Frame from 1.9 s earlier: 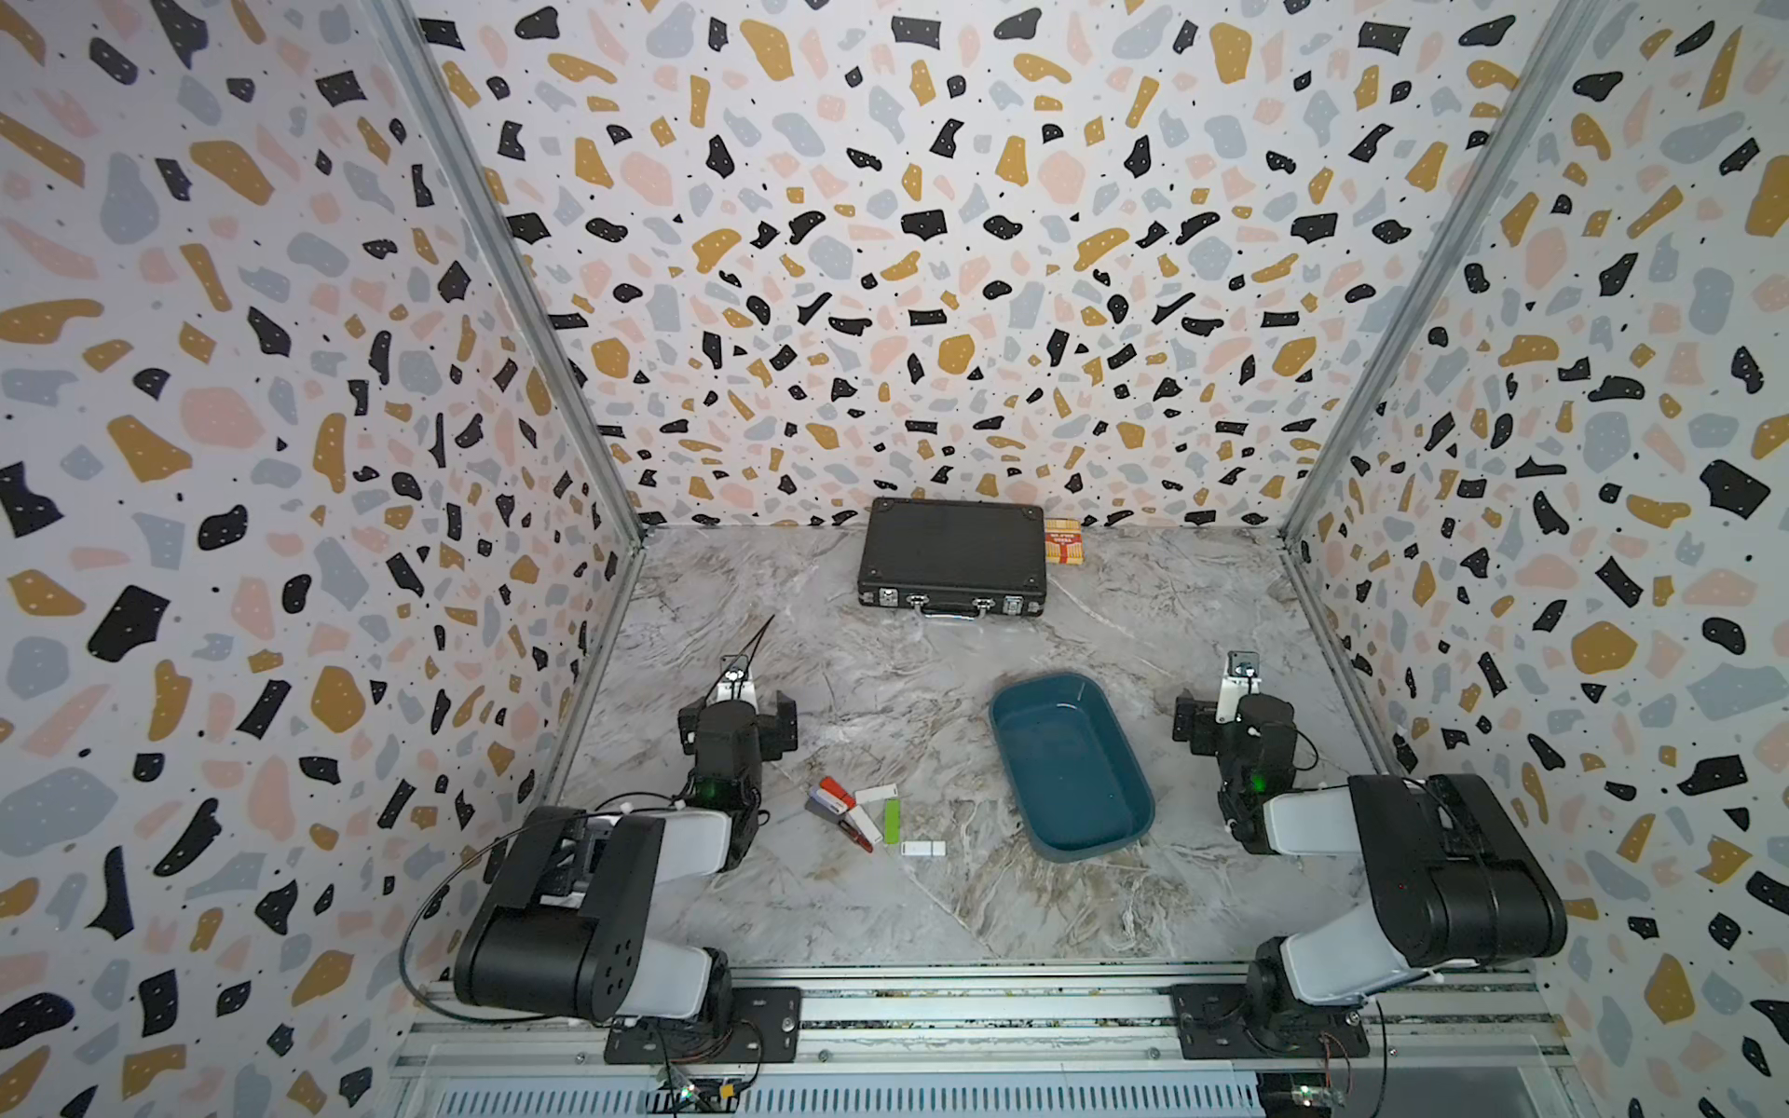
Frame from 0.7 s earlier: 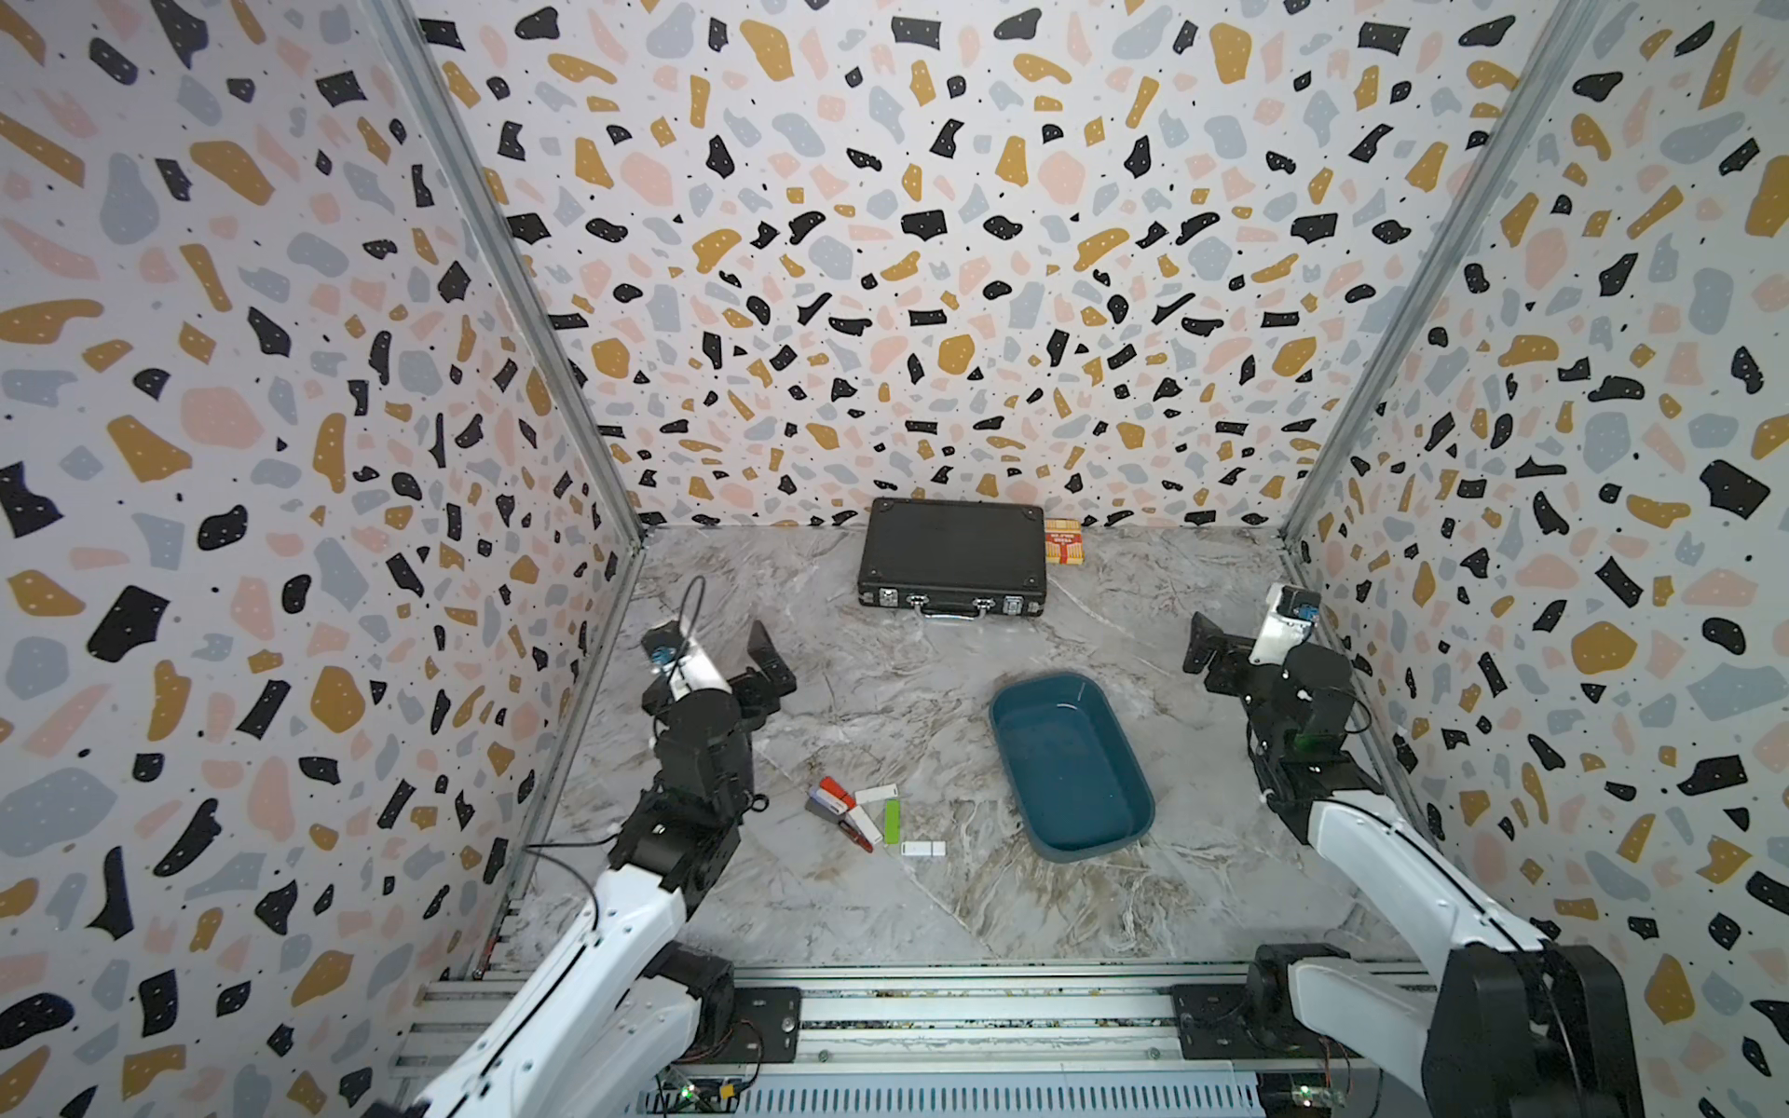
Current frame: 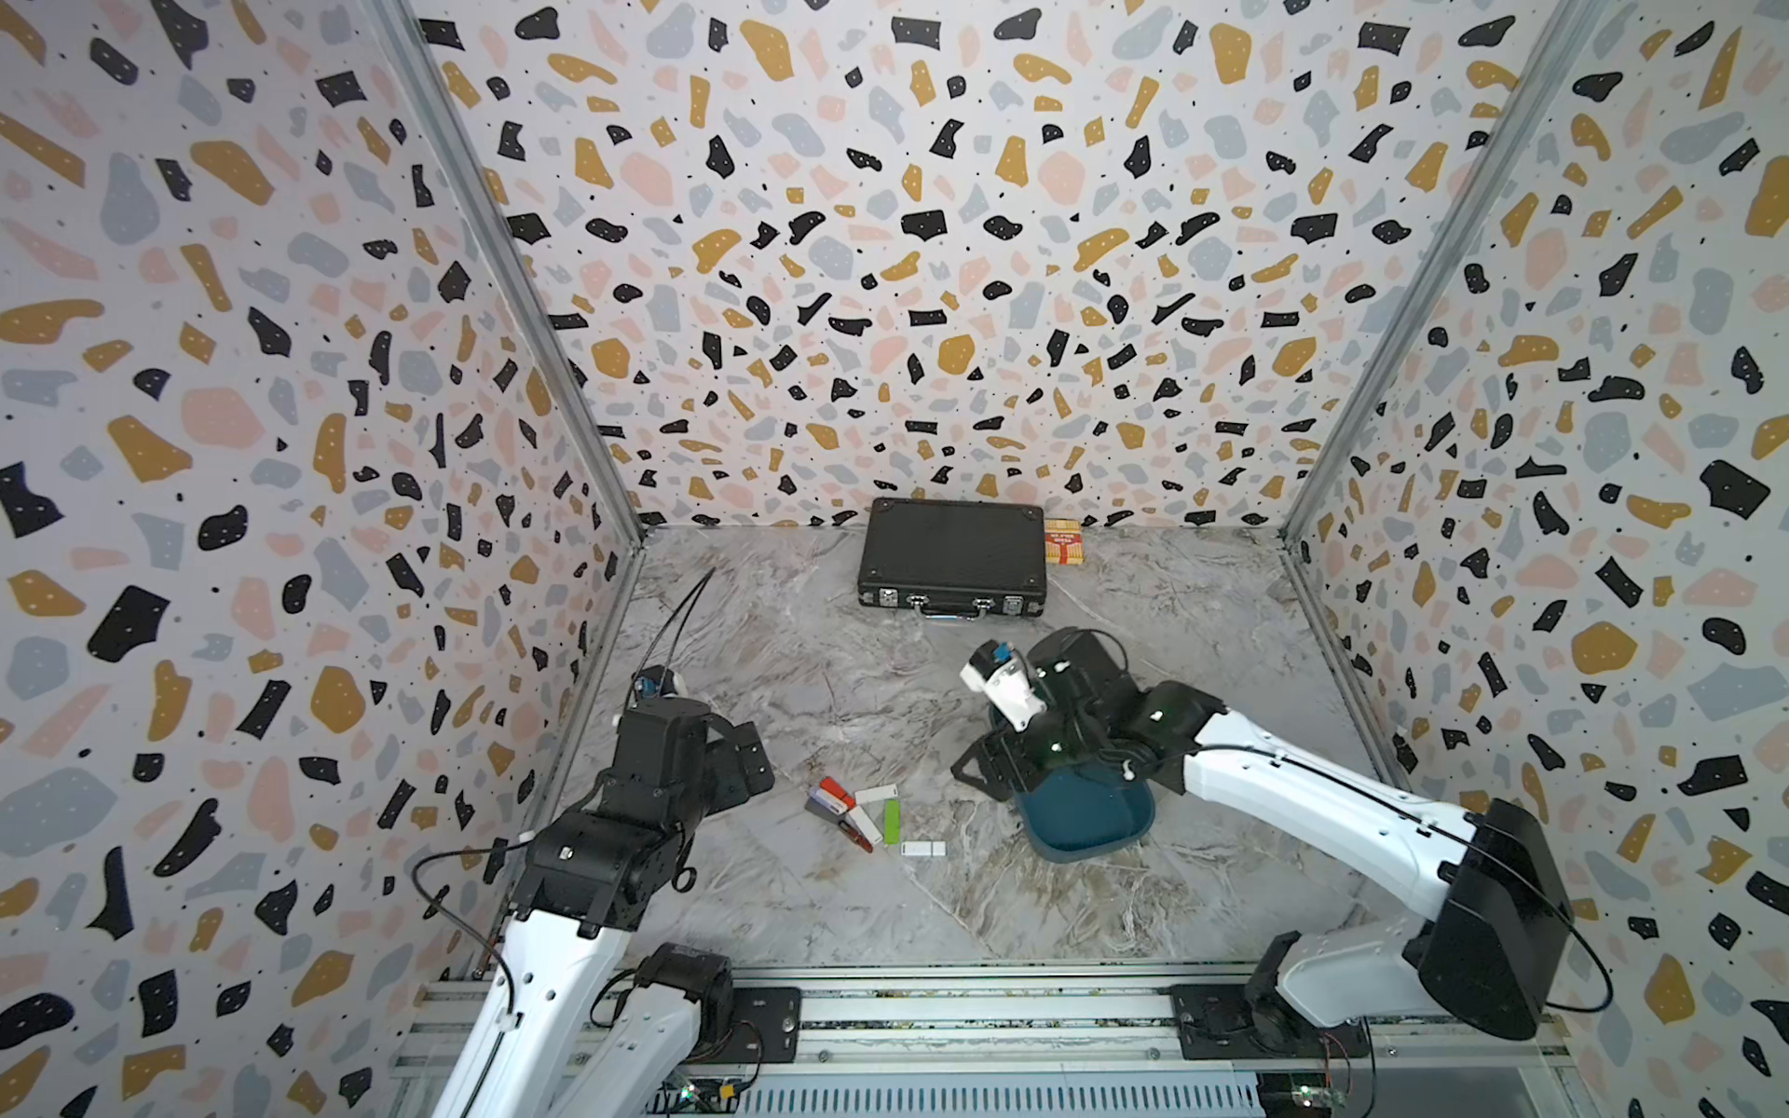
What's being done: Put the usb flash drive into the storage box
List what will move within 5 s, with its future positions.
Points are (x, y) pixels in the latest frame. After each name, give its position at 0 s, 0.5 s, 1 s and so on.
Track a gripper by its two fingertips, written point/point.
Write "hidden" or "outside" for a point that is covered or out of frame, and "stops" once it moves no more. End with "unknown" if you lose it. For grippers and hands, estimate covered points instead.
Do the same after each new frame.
white flash drive with cap: (925, 847) hidden hidden hidden hidden hidden hidden (1071, 741) stops
left gripper: (699, 732)/(752, 727) (703, 736)/(752, 731) (704, 738)/(751, 732) (704, 738)/(749, 732) (706, 738)/(751, 734) (717, 738)/(760, 733) (759, 748)/(788, 752) (813, 776)/(831, 786) (858, 814)/(880, 819) (881, 826)/(904, 829) (885, 823)/(904, 825)
right gripper: (953, 769)/(995, 794) (940, 839)/(961, 859) (927, 861)/(935, 881) (918, 843)/(920, 867) (921, 840)/(921, 859) (961, 784)/(968, 798) (1034, 743)/(1048, 746) (1060, 731)/(1080, 729) stops

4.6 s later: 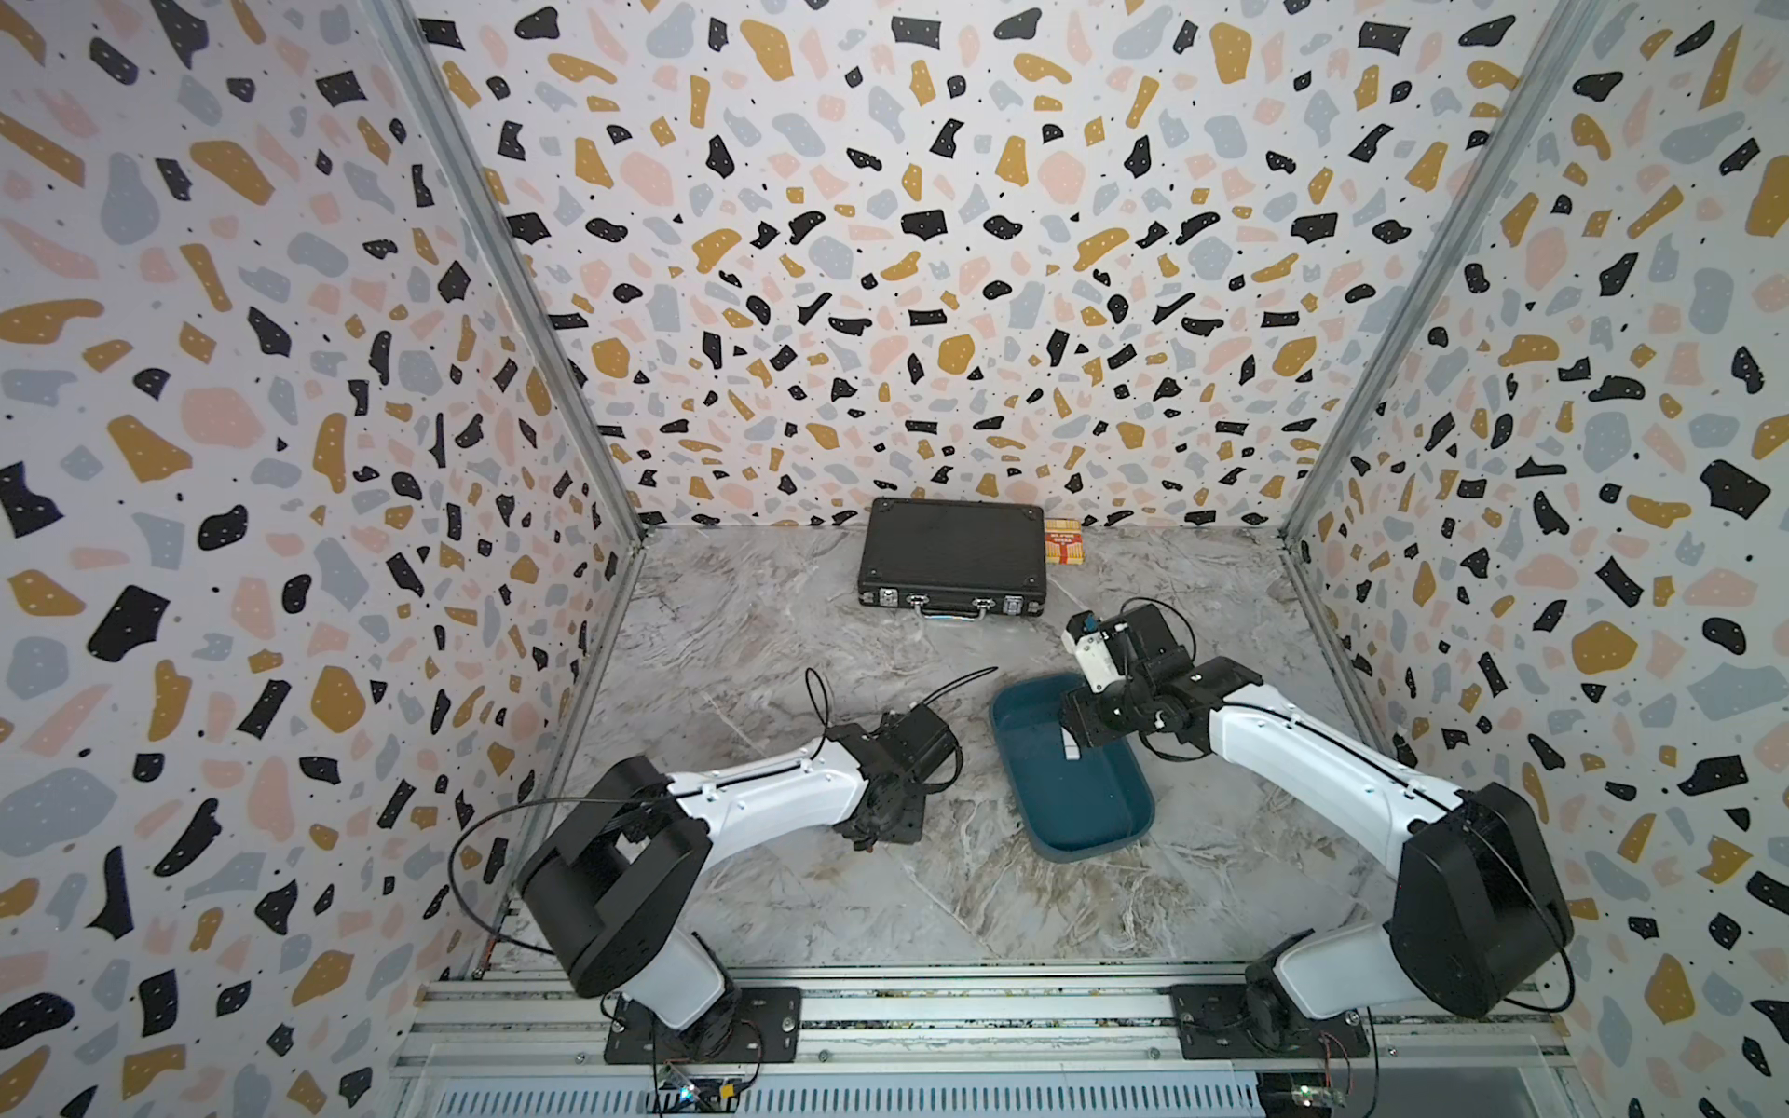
left gripper: (883, 825)/(906, 827) (885, 823)/(904, 824) (916, 792)/(932, 794) (997, 774)/(1014, 773) (1028, 753)/(1052, 750) (841, 729)/(869, 728) (731, 740)/(759, 737) (720, 755)/(748, 749) (721, 755)/(749, 749) (723, 755)/(751, 749) (770, 784)/(795, 779)
right gripper: (1062, 727)/(1084, 727) (1062, 727)/(1084, 727) (1074, 719)/(1094, 721) (1136, 702)/(1154, 706) (1147, 694)/(1164, 702) (1023, 738)/(1040, 750) (929, 777)/(938, 794) (895, 788)/(898, 808) (886, 785)/(888, 803) (891, 757)/(895, 772) (1004, 742)/(1016, 744)

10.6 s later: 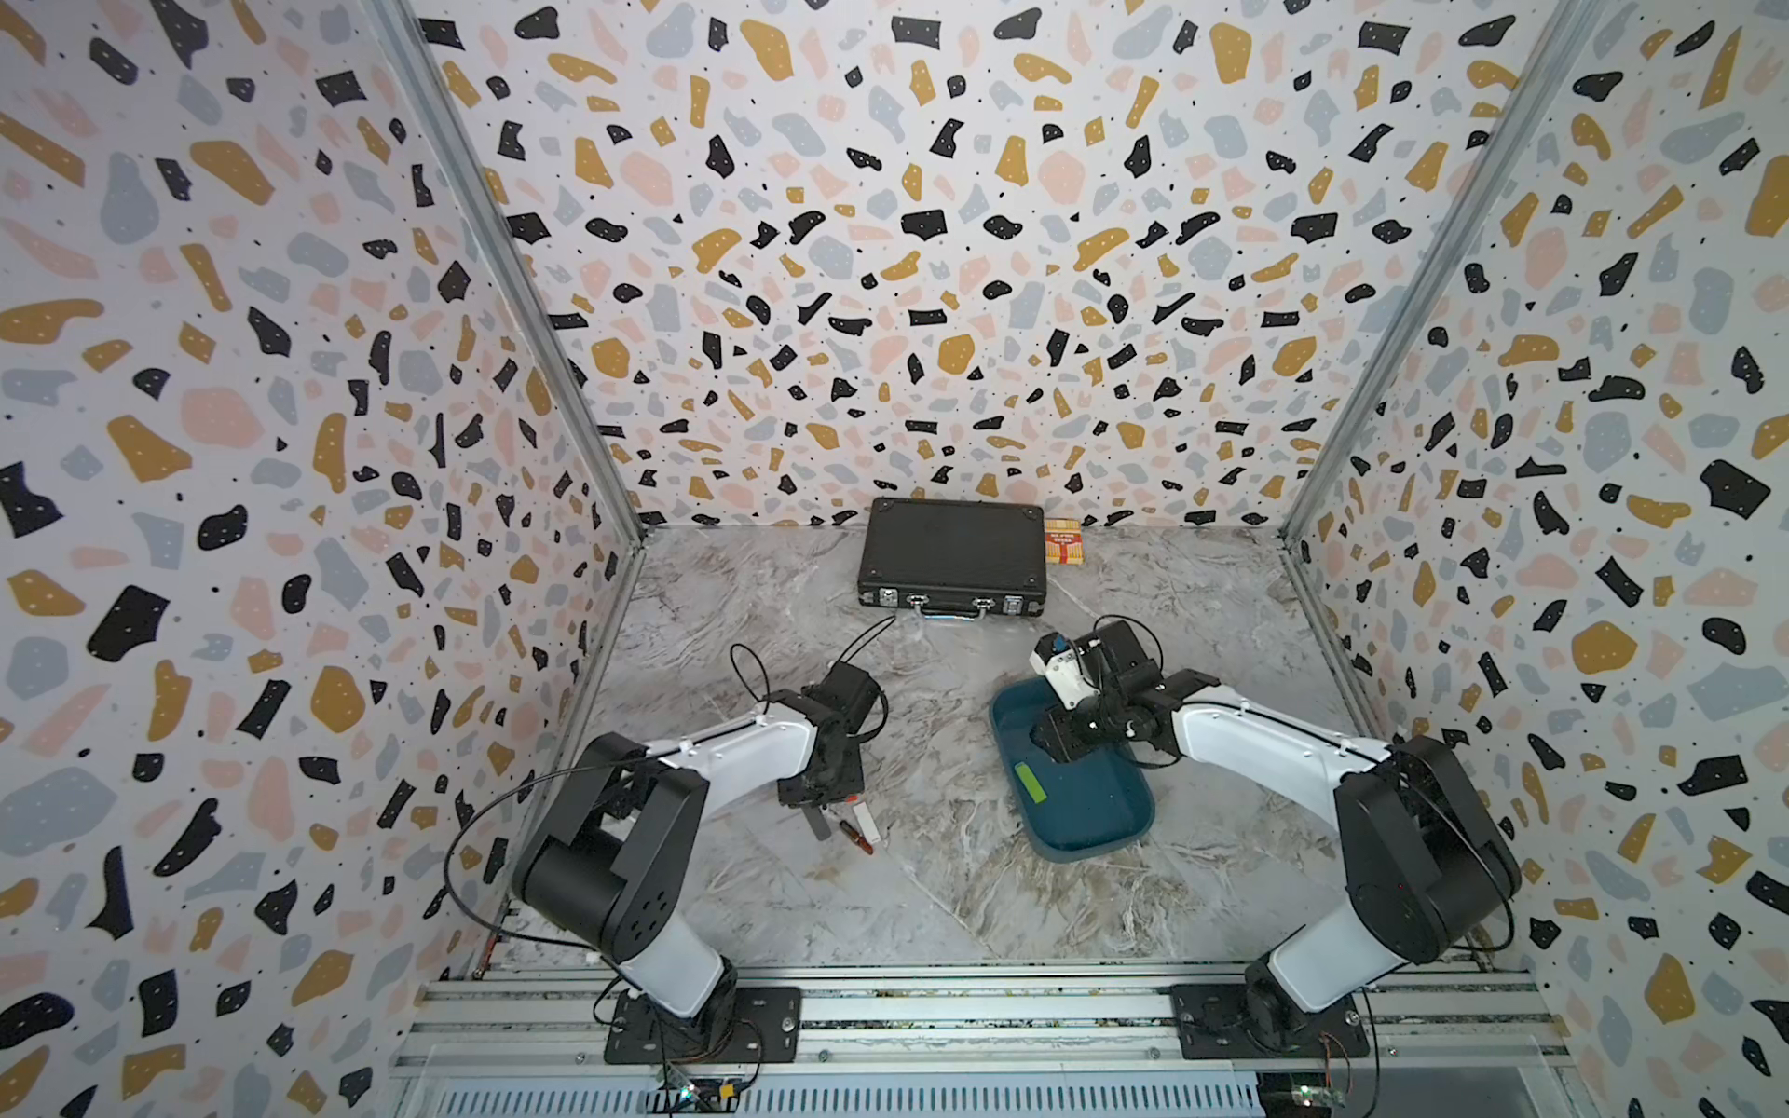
left gripper: (822, 802)/(839, 797) (827, 791)/(844, 785) (991, 777)/(1007, 771) (1034, 765)/(1051, 760) (858, 716)/(884, 708) (748, 738)/(774, 730) (727, 749)/(752, 741) (727, 749)/(752, 741) (727, 749)/(752, 741) (745, 764)/(770, 756) (769, 777)/(794, 769)
right gripper: (1029, 732)/(1051, 735) (1037, 727)/(1059, 729) (1135, 678)/(1150, 685) (1148, 672)/(1162, 681) (1068, 694)/(1086, 698) (912, 764)/(931, 773) (843, 781)/(865, 787) (835, 790)/(855, 791) (835, 792)/(853, 792) (921, 727)/(938, 729) (1065, 724)/(1082, 724)

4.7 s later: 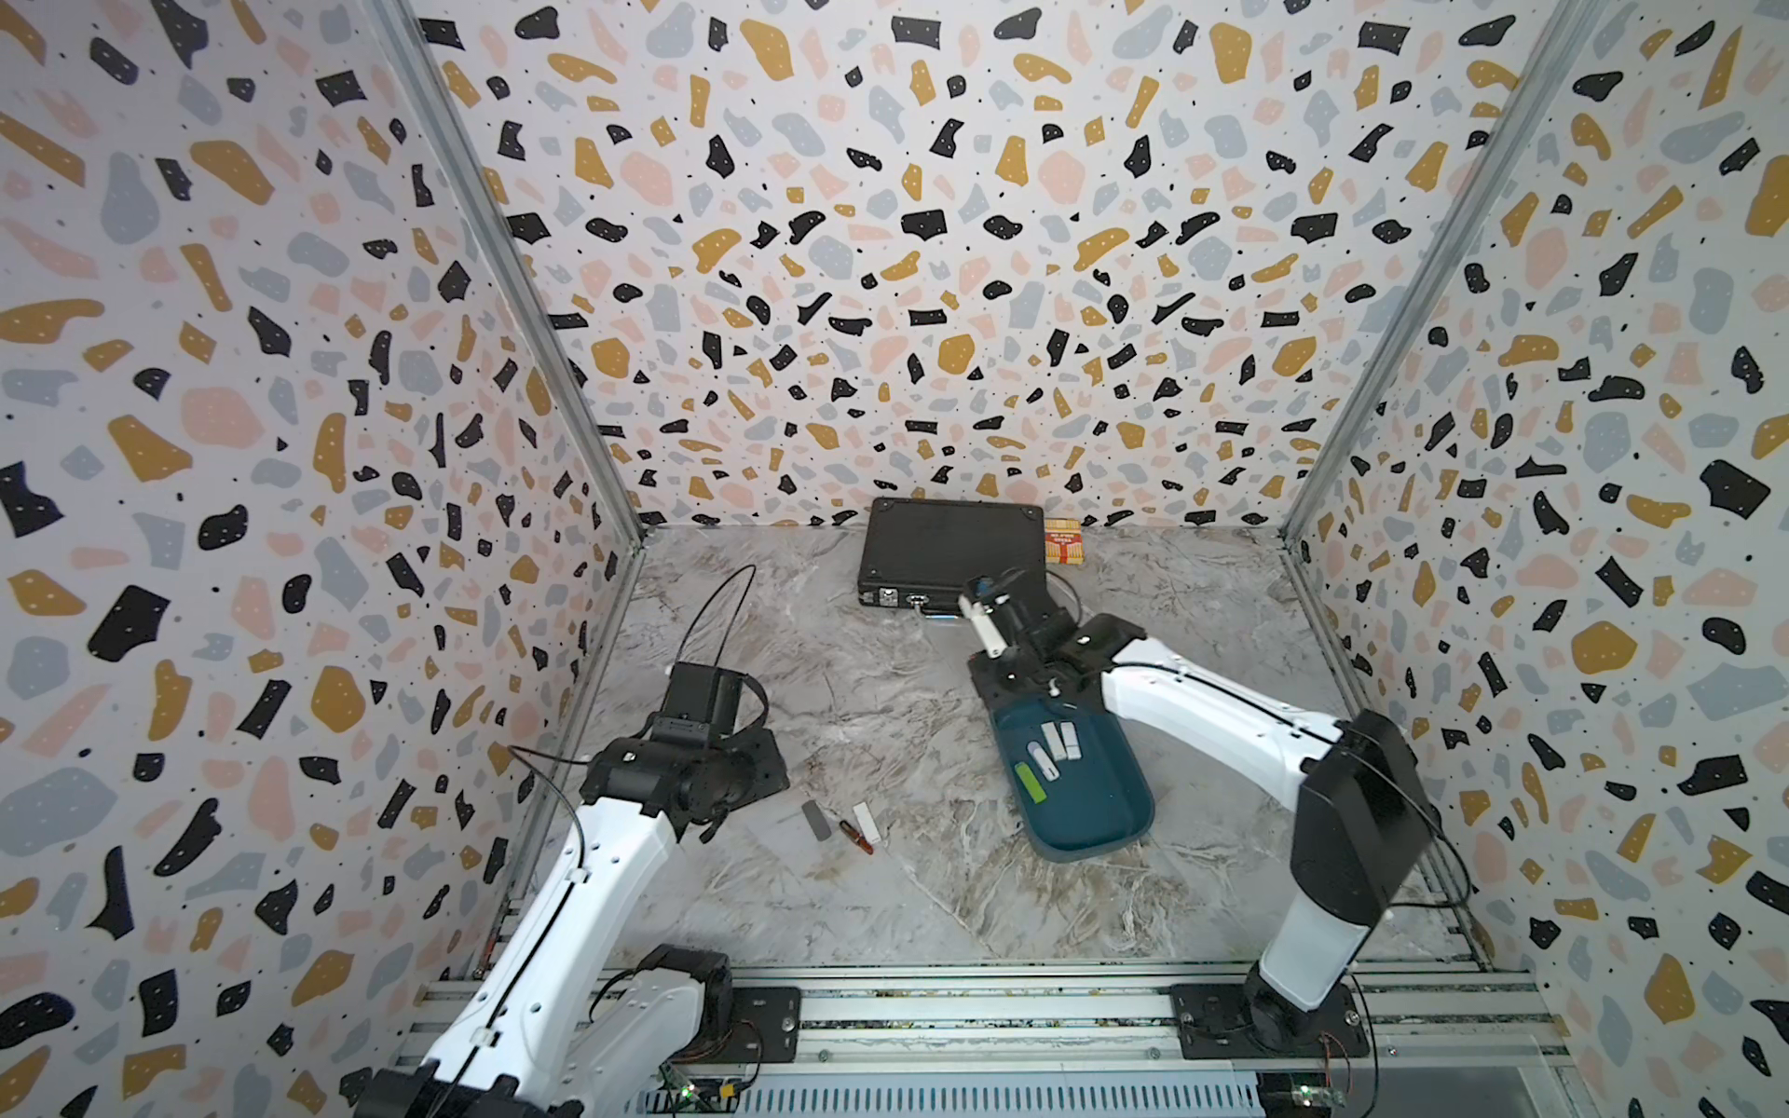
grey flash drive: (816, 819) (816, 819) (816, 819) (816, 819) hidden hidden hidden hidden (1079, 819) hidden hidden
left gripper: (757, 774)/(783, 766) (778, 788)/(803, 780) (795, 811)/(820, 803) (803, 825)/(828, 817) (807, 827)/(829, 819) (849, 812)/(865, 804) (961, 796)/(977, 791) (1047, 798)/(1065, 795) (928, 735)/(953, 730) (812, 743)/(837, 736) (718, 749)/(744, 741)
right gripper: (978, 685)/(995, 688) (1071, 736)/(1087, 735) (1072, 744)/(1091, 743) (1059, 724)/(1081, 727) (1057, 724)/(1079, 727) (1073, 712)/(1095, 716) (1123, 692)/(1140, 699) (1162, 691)/(1176, 700) (1118, 693)/(1132, 704) (966, 777)/(985, 788) (844, 844)/(866, 852)

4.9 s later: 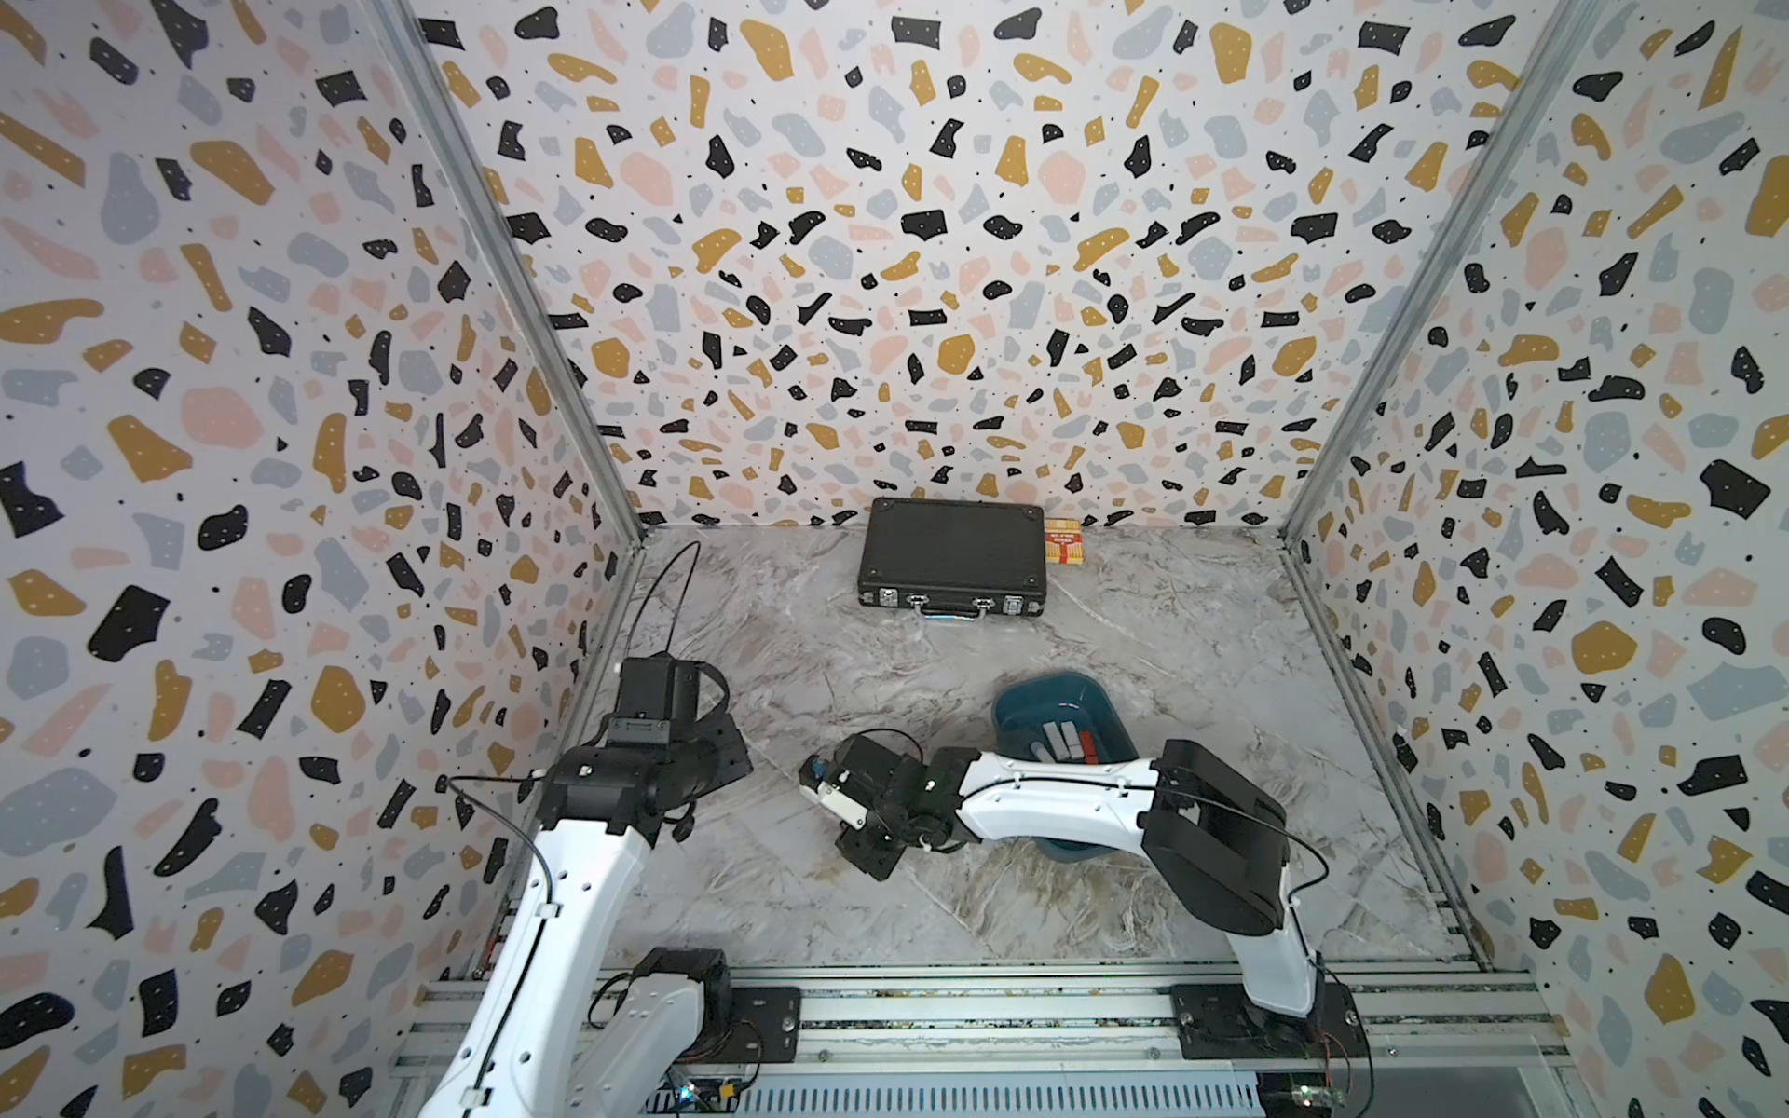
left gripper: (718, 749)/(744, 741) (718, 749)/(744, 741) (721, 749)/(746, 741) (727, 752)/(752, 743) (810, 800)/(835, 792) (854, 825)/(879, 820) (858, 830)/(883, 825) (861, 827)/(883, 822) (864, 825)/(881, 819) (908, 816)/(925, 811) (1062, 797)/(1079, 791)
right gripper: (844, 844)/(867, 855) (844, 841)/(864, 838) (847, 841)/(861, 833) (934, 763)/(948, 771) (1078, 743)/(1092, 742) (1074, 749)/(1089, 747) (1062, 732)/(1082, 735) (1059, 732)/(1079, 735) (1057, 732)/(1076, 735) (1084, 723)/(1102, 727) (1166, 699)/(1180, 707)

